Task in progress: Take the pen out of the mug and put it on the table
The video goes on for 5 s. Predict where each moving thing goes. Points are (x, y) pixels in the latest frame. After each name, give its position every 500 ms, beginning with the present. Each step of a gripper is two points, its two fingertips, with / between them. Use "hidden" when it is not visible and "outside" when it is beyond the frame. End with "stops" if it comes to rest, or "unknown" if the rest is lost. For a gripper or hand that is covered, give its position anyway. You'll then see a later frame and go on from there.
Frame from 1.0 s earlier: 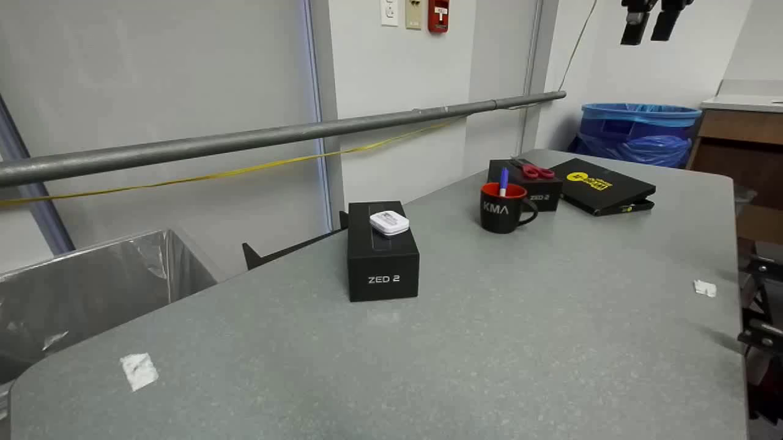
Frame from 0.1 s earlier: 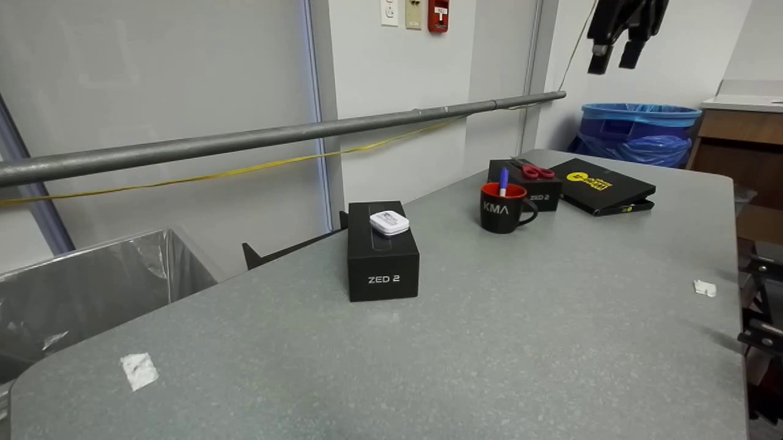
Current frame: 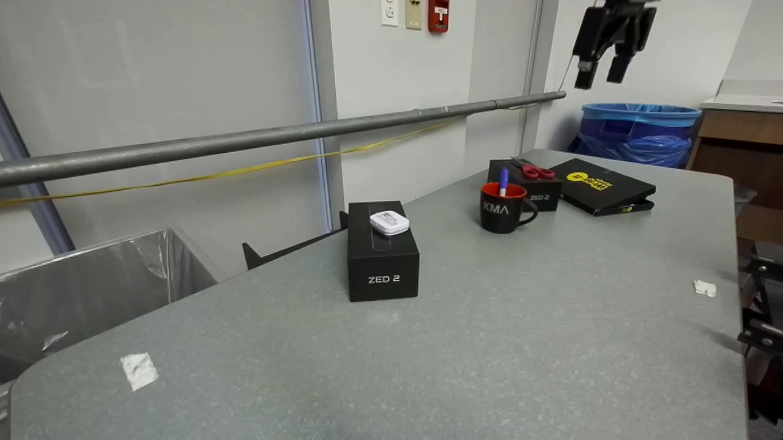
blue-capped marker pen: (502, 198) (502, 198) (502, 198) (502, 198) (503, 197) (506, 194) (509, 192) (508, 172) (513, 177) (533, 251) (549, 276)
black robot gripper: (582, 87)/(614, 82) (524, 137)/(559, 130) (524, 139)/(559, 132) (510, 159)/(547, 152) (498, 168)/(532, 162) (499, 168)/(522, 163) (500, 168)/(513, 163) (497, 150)/(506, 145) (495, 155)/(506, 148) (499, 231)/(510, 221) (500, 265)/(511, 253)

